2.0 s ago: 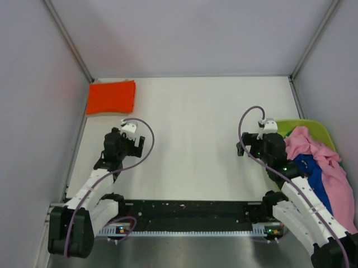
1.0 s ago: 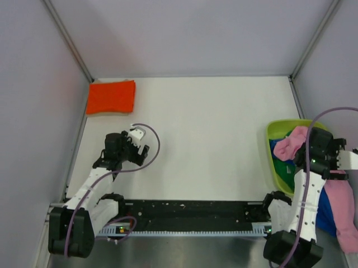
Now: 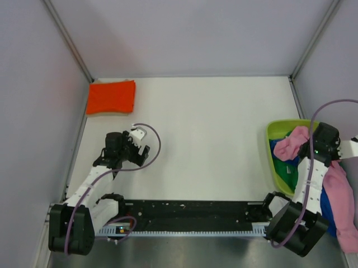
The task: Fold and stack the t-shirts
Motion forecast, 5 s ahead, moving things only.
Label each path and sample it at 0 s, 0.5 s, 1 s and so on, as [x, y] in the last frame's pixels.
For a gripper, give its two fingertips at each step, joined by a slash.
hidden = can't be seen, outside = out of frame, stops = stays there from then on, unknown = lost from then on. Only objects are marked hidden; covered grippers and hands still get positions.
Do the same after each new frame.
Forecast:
pink t-shirt: [324, 174] [324, 174] [316, 173] [302, 170] [283, 168] [285, 170] [285, 170] [282, 168] [278, 139] [215, 77] [160, 96]
blue t-shirt: [310, 184] [310, 184] [306, 184] [299, 184] [299, 189] [299, 187] [300, 187] [301, 183] [297, 179] [296, 176] [294, 176]
green t-shirt: [296, 165] [296, 165] [307, 173] [324, 187] stops
robot's left gripper: [134, 146]/[148, 156] [135, 146]/[148, 156] [134, 146]/[148, 155] [130, 144]/[145, 153] [120, 141]/[136, 147] [122, 142]/[139, 148] [123, 142]/[139, 149] [122, 142]/[138, 149] [122, 142]/[139, 149] [117, 140]/[135, 146] [109, 123]/[128, 131]
robot's right gripper: [330, 154]/[330, 155] [326, 157]/[326, 159] [328, 139]/[328, 140] [245, 57]/[245, 57] [178, 60]/[183, 56] [220, 145]/[239, 140] [225, 145]/[236, 144] [214, 126]/[215, 126] [283, 86]/[283, 86] [146, 75]/[147, 75] [214, 111]/[215, 111]

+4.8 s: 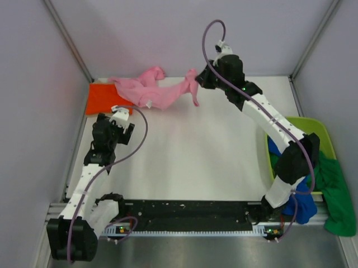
pink t-shirt: [154, 91] [171, 106] [184, 123] [213, 151] [227, 165] [227, 165] [223, 164] [212, 163] [201, 162] [198, 161] [198, 150]
robot's left gripper: [106, 124]/[126, 131] [122, 131]/[137, 141] [119, 126]/[135, 136] [119, 124]/[135, 134] [115, 127]/[132, 136] [111, 129]/[128, 137] [107, 129]/[124, 137] [114, 120]/[131, 129] [159, 133]/[166, 148] [188, 121]/[190, 138] [193, 125]/[193, 125]
robot's right gripper: [195, 79]/[196, 79] [236, 132]/[236, 132] [223, 137]/[223, 136] [240, 111]/[240, 110] [189, 138]/[205, 127] [167, 177]/[178, 165] [162, 173]/[162, 172] [204, 106]/[205, 105] [227, 134]/[228, 134] [231, 135]/[232, 134] [235, 131]/[236, 130]

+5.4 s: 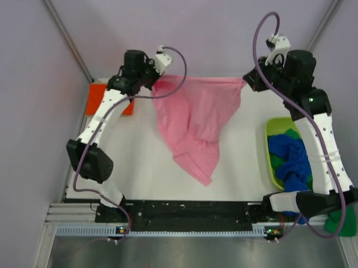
pink t-shirt: [197, 120] [197, 108] [192, 133] [180, 138] [171, 130] [171, 130] [171, 128] [172, 123] [183, 119] [191, 150] [186, 102]
robot's left gripper: [157, 77]/[157, 77] [130, 83]/[130, 83] [126, 94]/[126, 94] [145, 81]/[150, 88] [137, 88]/[148, 105] [123, 154]/[131, 171] [120, 160]/[128, 174] [116, 152]/[116, 152] [91, 115]/[91, 115] [84, 108]/[84, 108] [100, 62]/[100, 62]
robot's right gripper: [246, 77]/[247, 76] [263, 71]/[264, 71] [274, 76]/[275, 75] [232, 69]/[235, 69] [220, 105]/[239, 102] [193, 175]/[201, 165] [191, 182]/[195, 177] [200, 153]/[200, 153] [254, 106]/[255, 106] [282, 106]/[283, 106] [278, 32]/[278, 32]

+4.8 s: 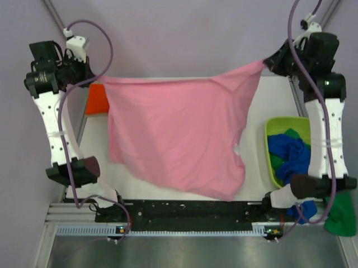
pink t-shirt: [180, 130] [192, 81] [190, 116] [194, 138] [195, 143] [192, 144] [194, 137] [195, 131] [197, 96] [209, 73] [198, 121]
robot's left gripper: [95, 78]/[95, 78] [99, 53]/[99, 53] [119, 146]/[121, 147] [128, 154]/[135, 167] [140, 184]/[139, 199] [134, 187]/[134, 187] [131, 158]/[131, 158] [117, 153]/[117, 153] [129, 74]/[129, 74] [113, 41]/[113, 41] [117, 140]/[117, 140]
robot's right gripper: [266, 60]/[266, 60] [303, 43]/[303, 44] [258, 150]/[259, 150] [251, 164]/[251, 164] [252, 163]/[252, 163] [253, 161]/[254, 161] [243, 132]/[244, 132] [258, 141]/[259, 141] [264, 68]/[265, 68] [305, 39]/[306, 39] [247, 165]/[247, 165]

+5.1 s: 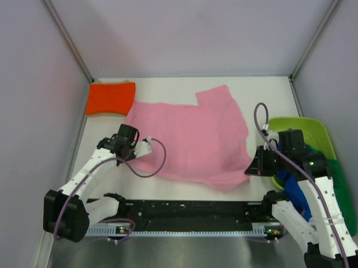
pink t-shirt: [193, 140] [192, 151] [190, 151] [190, 151] [190, 150] [190, 149] [187, 147] [183, 147] stops
robot's left gripper: [117, 157]/[117, 157] [119, 164]/[119, 164] [121, 155]/[121, 155] [118, 143]/[123, 149] [114, 138]/[121, 147] [121, 164]/[123, 169] [118, 173]/[118, 173] [115, 157]/[122, 167] [200, 153]/[200, 161] [221, 164]/[221, 169] [218, 163]/[218, 163]
robot's right gripper: [246, 172]/[247, 172] [242, 161]/[243, 161] [247, 158]/[247, 158] [246, 150]/[247, 150] [243, 134]/[259, 137] [240, 174]/[248, 178] [251, 165]/[252, 165] [251, 147]/[254, 148] [241, 176]/[241, 176] stops

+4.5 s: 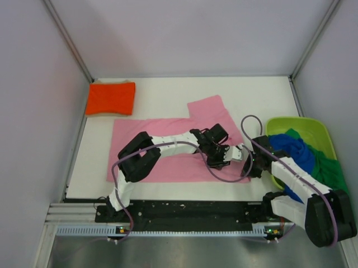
pink t-shirt: [183, 147] [183, 147] [183, 147] [183, 147] [183, 147] [183, 148] [181, 151] [179, 157] stops
robot's left gripper: [221, 164]/[221, 169] [218, 163]/[218, 163] [212, 150]/[212, 150] [186, 127]/[192, 134] [120, 137]/[129, 149] [104, 168]/[116, 175] [113, 177]/[113, 177] [97, 171]/[112, 181] [103, 134]/[116, 138] [105, 130]/[118, 133] [108, 133]/[117, 134]
robot's right gripper: [242, 174]/[242, 175] [242, 174]/[243, 174] [243, 174]/[243, 175] [244, 174]/[245, 174] [242, 164]/[256, 168] [241, 178]/[250, 181] [244, 181]/[244, 181] [242, 179]/[256, 184] [215, 105]/[231, 105] [206, 106]/[220, 107] [205, 106]/[206, 106]

